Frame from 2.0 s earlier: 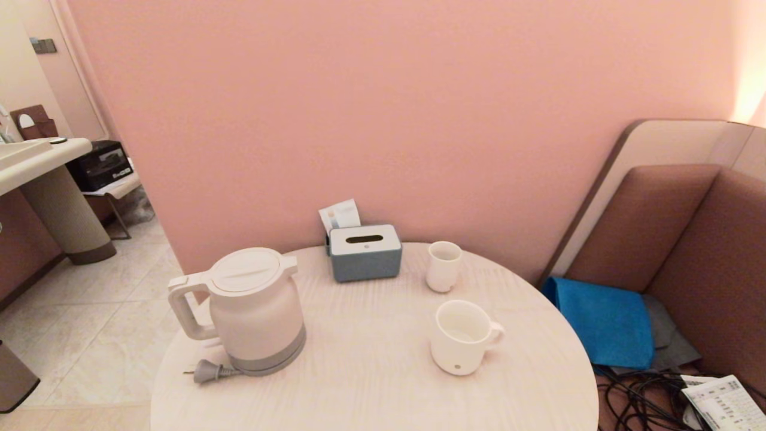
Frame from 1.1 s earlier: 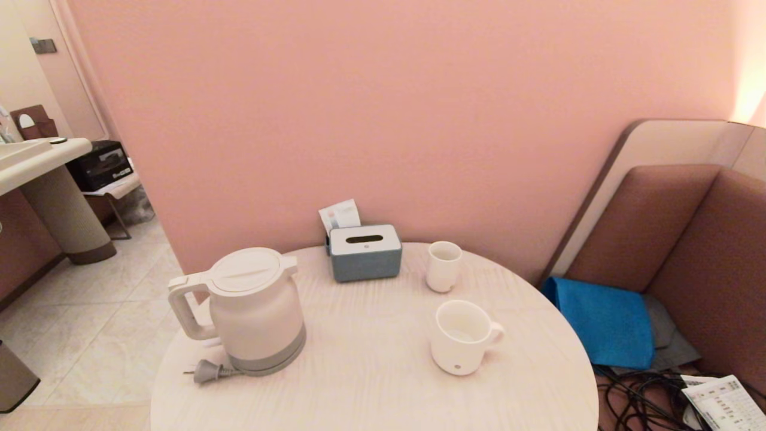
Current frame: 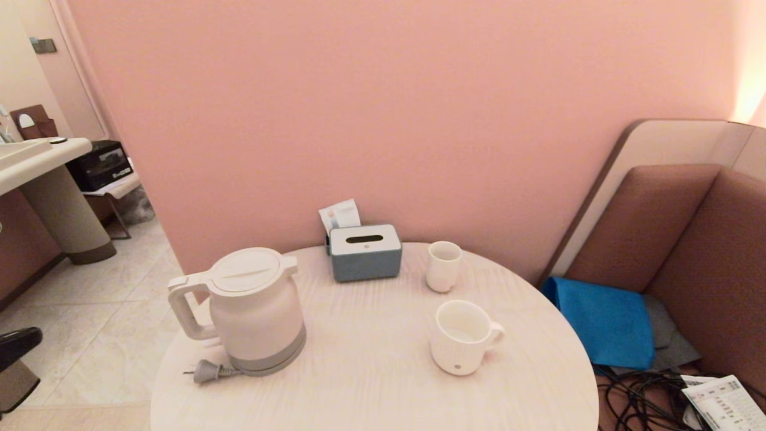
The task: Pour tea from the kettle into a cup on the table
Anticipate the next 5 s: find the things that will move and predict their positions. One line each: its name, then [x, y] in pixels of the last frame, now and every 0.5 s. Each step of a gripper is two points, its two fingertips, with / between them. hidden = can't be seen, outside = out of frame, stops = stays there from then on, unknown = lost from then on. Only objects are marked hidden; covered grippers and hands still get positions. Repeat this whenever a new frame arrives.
robot's left gripper: [43, 317]/[46, 316] [129, 347]/[133, 347] [162, 330]/[165, 330] [166, 324]/[178, 322] [151, 328]/[196, 322] [125, 322]/[183, 313] [133, 322]/[193, 313] [144, 303]/[202, 296] [155, 299]/[211, 292] [160, 300]/[215, 293] [169, 299]/[207, 294]

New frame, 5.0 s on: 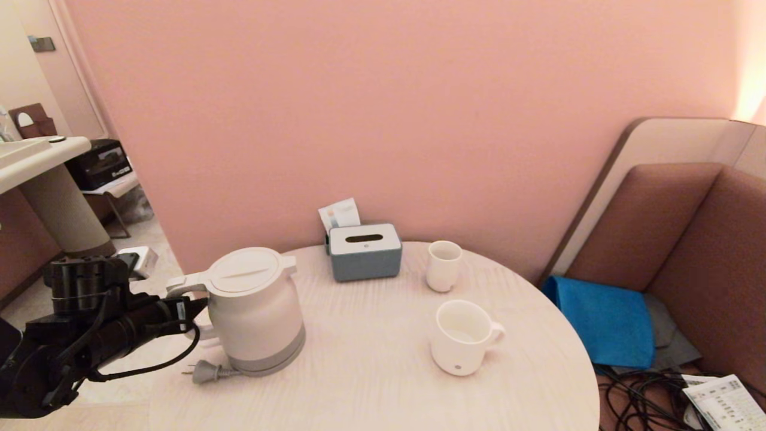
white electric kettle: [251, 310] [247, 310] [247, 310] [242, 312] [239, 317] [238, 317] [256, 290] [276, 261] [308, 237] [339, 248] [360, 258]
grey kettle base with plug: [264, 345] [261, 345] [260, 345] [257, 346] [254, 352] stops
robot's left gripper: [169, 299]/[207, 294] [181, 298]/[196, 296] [180, 296]/[196, 294] [181, 293]/[192, 291] [179, 290]/[191, 288] [179, 284]/[190, 283] [180, 262]/[192, 260] [203, 221]/[216, 220] [248, 183]/[260, 184] [287, 191]/[299, 193] [306, 201]/[318, 203]

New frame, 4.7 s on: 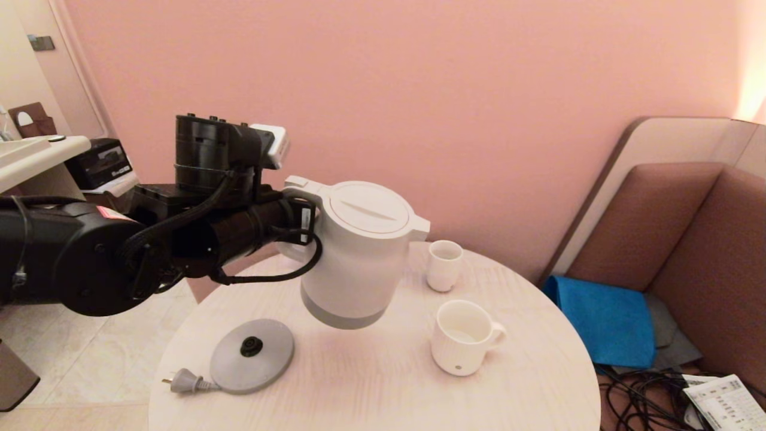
white electric kettle: [353, 253] [365, 262] [378, 272] [389, 281] [393, 277] [394, 277] [389, 277] [393, 263] [398, 265] [403, 270] [403, 273]
robot's left gripper: [297, 196]/[309, 198] [314, 208]/[326, 210] [332, 211]/[344, 216] [348, 210]/[359, 216] [354, 207]/[365, 213] [361, 203]/[371, 210] [366, 200]/[375, 208] [369, 189]/[378, 198] [383, 186]/[391, 195] [391, 190]/[397, 200] [393, 195]/[399, 205]

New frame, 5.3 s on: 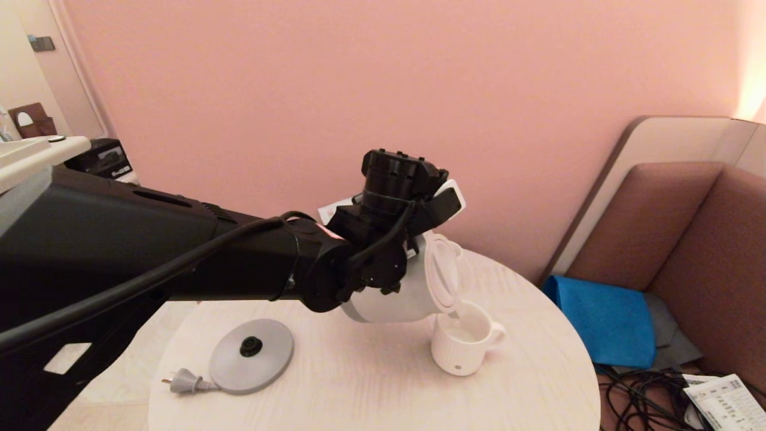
robot's left gripper: [391, 197]/[397, 206] [393, 197]/[398, 207] [400, 183]/[405, 193] [405, 182]/[410, 192] [406, 181]/[410, 192] stops

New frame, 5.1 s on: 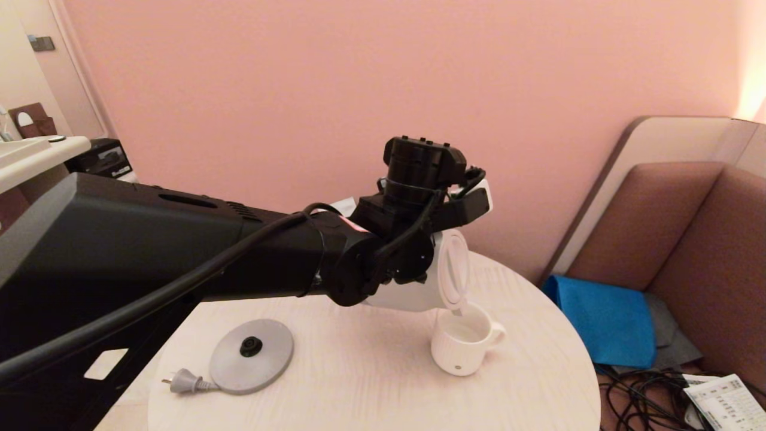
white electric kettle: [412, 268] [416, 261] [405, 261] [378, 245] [342, 218] [282, 240] [248, 277] [239, 307] [237, 322] stops
robot's left gripper: [412, 184]/[416, 194] [411, 177]/[415, 188] [381, 184]/[388, 193] [352, 182]/[363, 187] [283, 179]/[295, 179] [211, 206]/[224, 205] [177, 245]/[189, 243] [164, 277]/[176, 275] [170, 295]/[182, 293] [171, 299]/[183, 297] [163, 295]/[175, 293]

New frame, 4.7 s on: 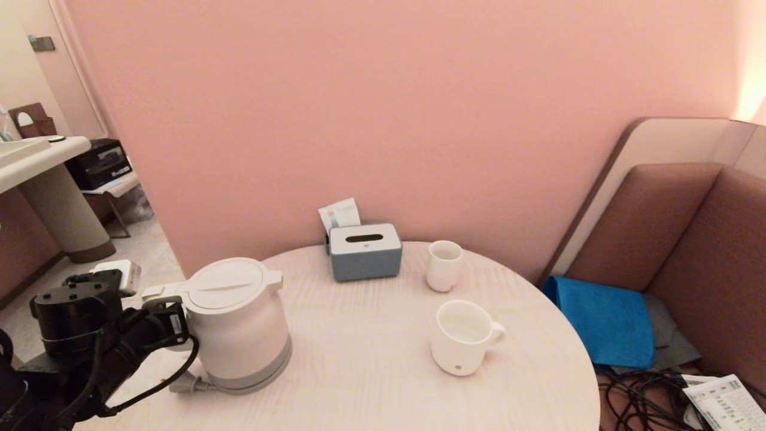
robot's left gripper: [166, 298]/[178, 296] [162, 296]/[174, 294] [163, 303]/[175, 301] [164, 305]/[175, 304] [164, 306]/[175, 305] [164, 308]/[175, 306] [164, 313]/[175, 311] [165, 311]/[176, 310] [179, 297]/[190, 295] [184, 301]/[195, 300] [185, 303]/[196, 302]

